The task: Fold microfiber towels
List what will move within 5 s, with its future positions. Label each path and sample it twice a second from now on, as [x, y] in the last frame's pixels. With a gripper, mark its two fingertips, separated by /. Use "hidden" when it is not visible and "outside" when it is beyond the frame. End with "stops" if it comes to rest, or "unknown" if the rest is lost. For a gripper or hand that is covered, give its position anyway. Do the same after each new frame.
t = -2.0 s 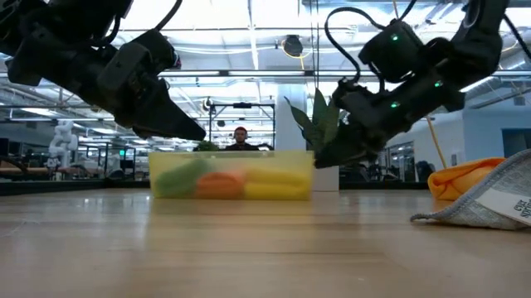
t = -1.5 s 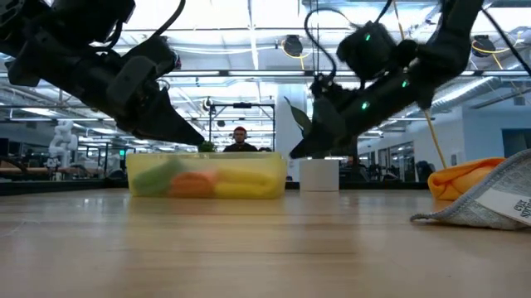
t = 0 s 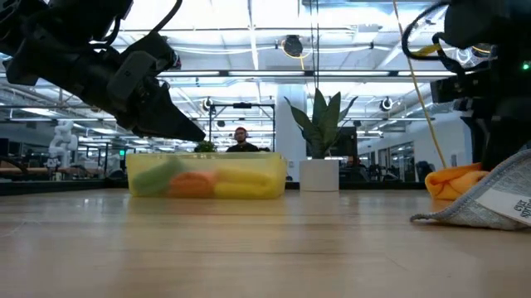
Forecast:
orange microfiber towel: [478, 182] [409, 160] [341, 138] [336, 153] [367, 184] [367, 184] [368, 184] [374, 185] [356, 168] [326, 147] [331, 158]
robot's left gripper: [204, 139]/[204, 139] [207, 129]/[208, 128] [211, 61]/[210, 59] [209, 55]/[208, 53] [212, 63]/[211, 62] [227, 85]/[226, 84] [247, 99]/[246, 99] [246, 106]/[245, 106] [247, 74]/[246, 73] outside [275, 43]/[258, 12]
robot's right gripper: [490, 168]/[483, 164] [447, 150]/[447, 149] outside [374, 118]/[373, 117] [418, 126]/[409, 128] [374, 149]/[358, 150] [346, 163]/[330, 171] [384, 167]/[370, 173] [327, 84]/[327, 85] [292, 13]/[292, 13] [322, 36]/[322, 36]

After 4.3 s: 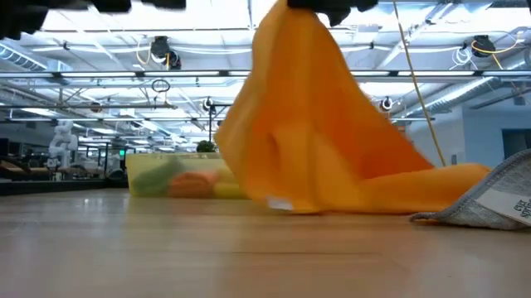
orange microfiber towel: [324, 142] [329, 154] [334, 165] [337, 173] [337, 175] [324, 169] [312, 163] [307, 164] [297, 136] [279, 86] [258, 61]
robot's left gripper: outside [266, 24]/[258, 9] [288, 84]/[278, 53] [336, 98]/[324, 62] [332, 112]/[331, 99] [326, 103]/[326, 103] [243, 47]/[243, 47] [224, 61]/[225, 61] [225, 60]/[225, 60] outside outside
robot's right gripper: [288, 0]/[288, 1] [310, 22]/[310, 22] [332, 67]/[332, 67] [351, 85]/[351, 85] [341, 90]/[341, 90] [343, 90]/[340, 92] [435, 147]/[418, 148] [490, 197]/[463, 189] [454, 189]/[453, 189] outside outside

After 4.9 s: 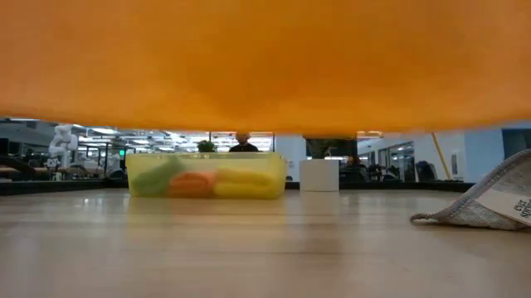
orange microfiber towel: [265, 46] [230, 123] [246, 160] [252, 174] [251, 183] [245, 187] [245, 187] [265, 194] [286, 197] [307, 200] [319, 199]
robot's left gripper: outside outside [146, 92]/[146, 92] [164, 128]/[164, 129] [163, 144]/[165, 147] [147, 128]/[154, 134] [121, 190]/[118, 198] [115, 147]/[95, 135] [208, 137]/[210, 135] [179, 228]/[175, 232] [193, 135]/[185, 118]
robot's right gripper: outside [379, 40]/[379, 40] [379, 126]/[379, 126] [377, 147]/[377, 147] [370, 151]/[370, 151] [372, 143]/[372, 147] [380, 184]/[377, 186] [417, 202]/[417, 202] [389, 159]/[389, 159] [399, 189]/[399, 189] [391, 187]/[391, 187]

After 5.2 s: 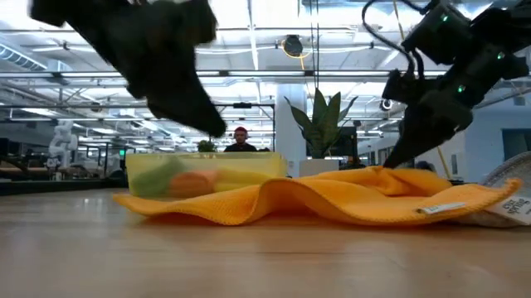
orange microfiber towel: [324, 198] [324, 198] [324, 198] [324, 198] [317, 200] [303, 204] [280, 210] [258, 215] [244, 215] [239, 215] [239, 215]
robot's left gripper: [223, 135]/[224, 129] [242, 163]/[245, 165] [227, 166]/[232, 170] [287, 157]/[292, 158] [310, 194]/[310, 195] [229, 198]/[229, 198] [187, 162]/[187, 163] [178, 197]/[179, 198] [169, 161]/[169, 162] [188, 164]/[189, 165] [168, 154]/[167, 154]
robot's right gripper: [387, 167]/[387, 167] [383, 148]/[381, 151] [405, 126]/[395, 135] [415, 153]/[407, 158] [417, 155]/[409, 160] [431, 174]/[424, 177] [392, 161]/[388, 165] [384, 205]/[380, 206] [469, 116]/[448, 131] outside outside

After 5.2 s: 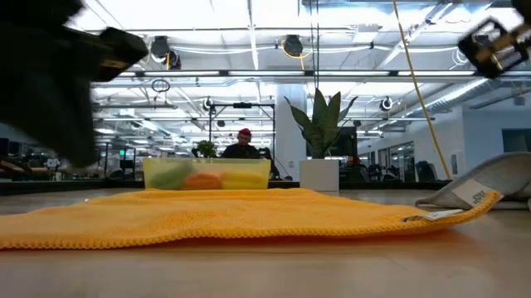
orange microfiber towel: [239, 215] [239, 215] [239, 215] [238, 215] [232, 214] [232, 215] [261, 195] [300, 167] [291, 171] [284, 176] [289, 184]
robot's left gripper: [104, 162]/[98, 164] outside outside outside outside outside outside outside [121, 45]/[121, 45] [159, 136]/[159, 137] [176, 148]/[176, 148]
robot's right gripper: outside outside/[516, 7] outside/[486, 105] [469, 225]/[436, 211] [446, 215]/[445, 215] [448, 218]/[447, 218] [456, 182]/[455, 182] outside [485, 10]/[485, 10] [386, 120]/[386, 120] [388, 144]/[388, 144]

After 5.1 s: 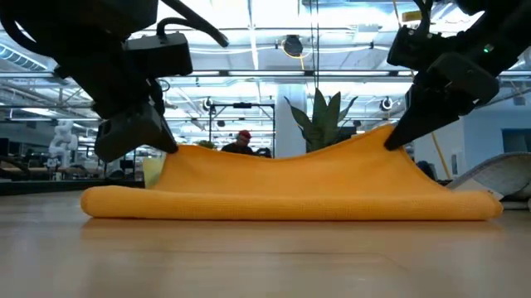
orange microfiber towel: [290, 185] [311, 164] [301, 178] [294, 190] [293, 199] [293, 202] [293, 203] [264, 204] [228, 206] [197, 207] [191, 206]
robot's left gripper: [176, 148]/[176, 149] [116, 128]/[115, 128] [142, 54]/[142, 54] [168, 153]/[168, 154] [167, 165]/[167, 166] [171, 163]/[172, 168] [178, 151]/[184, 162] [170, 201]/[173, 205] [132, 181]/[132, 182] [132, 189]/[132, 190] [125, 189]/[126, 189]
robot's right gripper: [389, 145]/[389, 145] outside [462, 66]/[461, 67] [408, 168]/[408, 168] [388, 174]/[388, 174] [393, 180]/[392, 181] [388, 147]/[386, 150] [399, 205]/[399, 205] [363, 171]/[363, 171] [334, 197]/[334, 197] [332, 188]/[332, 188]

